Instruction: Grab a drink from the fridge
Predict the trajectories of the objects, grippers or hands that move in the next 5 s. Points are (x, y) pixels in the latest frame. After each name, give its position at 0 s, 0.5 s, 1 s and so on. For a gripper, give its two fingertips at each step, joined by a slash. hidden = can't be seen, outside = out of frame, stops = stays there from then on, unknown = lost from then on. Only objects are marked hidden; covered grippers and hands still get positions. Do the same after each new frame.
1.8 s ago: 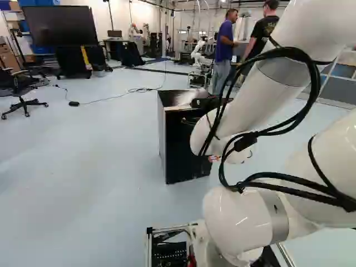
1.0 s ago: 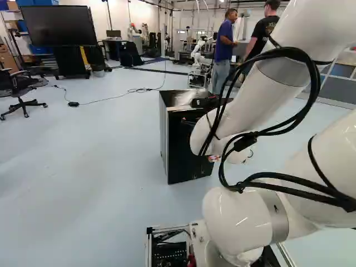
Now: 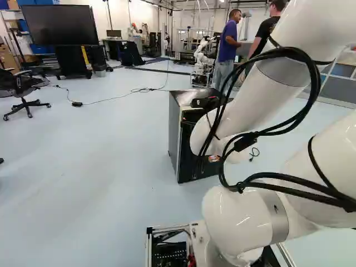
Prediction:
black mini fridge door: (204, 143) (209, 143) (214, 142) (216, 142) (217, 142) (219, 141) stops

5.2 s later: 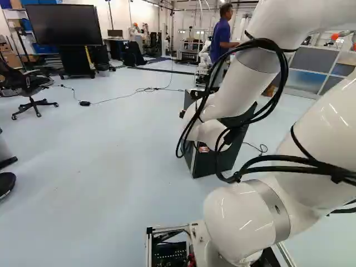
robot's right gripper: (185, 112)/(209, 115) (185, 111)/(208, 115) (187, 111)/(209, 116) (191, 111)/(212, 117) (193, 111)/(214, 118) (195, 112)/(215, 118) (196, 110)/(215, 117) (197, 108)/(215, 116) (200, 108)/(218, 116) (201, 111)/(218, 118) (202, 110)/(220, 118)

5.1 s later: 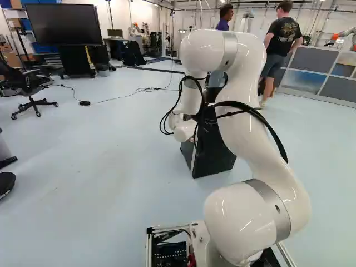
black mini fridge door: (221, 140) (221, 140) (226, 146) (232, 150) (234, 151) (238, 153) (244, 154) (251, 156) (257, 156) (263, 156) (268, 154)
robot's right gripper: (202, 110)/(220, 118) (206, 111)/(224, 119) (211, 115)/(230, 124) (217, 120)/(237, 130) (225, 125)/(247, 135) (237, 126)/(260, 138) (252, 127)/(275, 140) (264, 129)/(288, 145) (277, 132)/(301, 150) (289, 136)/(311, 155) (297, 134)/(317, 154)

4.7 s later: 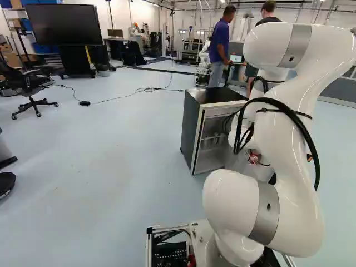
black mini fridge door: (265, 155) (270, 152) (272, 150) stops
robot's right gripper: (293, 136)/(314, 156) (300, 133)/(319, 153) (305, 130)/(322, 150) (309, 126)/(323, 146) (310, 127)/(324, 147) (311, 131)/(328, 151) (299, 128)/(321, 146) (280, 123)/(305, 138) (264, 118)/(289, 129) (250, 114)/(274, 122) (238, 114)/(260, 119)

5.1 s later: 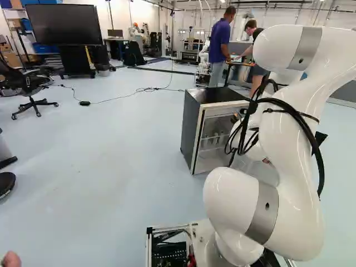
robot's right gripper: (235, 115)/(257, 119) (225, 119)/(245, 121) (218, 123)/(236, 124) (217, 128)/(234, 127) (221, 131)/(237, 130) (219, 133)/(234, 130) (215, 132)/(230, 129) (212, 131)/(225, 127) (208, 129)/(221, 124) stops

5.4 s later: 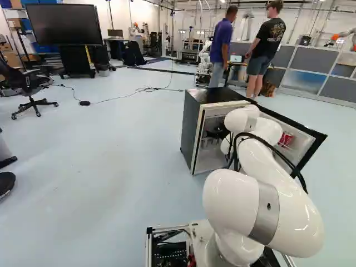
robot's right gripper: (206, 129)/(218, 124) (204, 128)/(216, 123) (203, 128)/(215, 123) (203, 128)/(215, 123) (201, 127)/(213, 122) (200, 126)/(212, 120) (200, 125)/(212, 121) (200, 124)/(212, 122) (198, 124)/(210, 122) stops

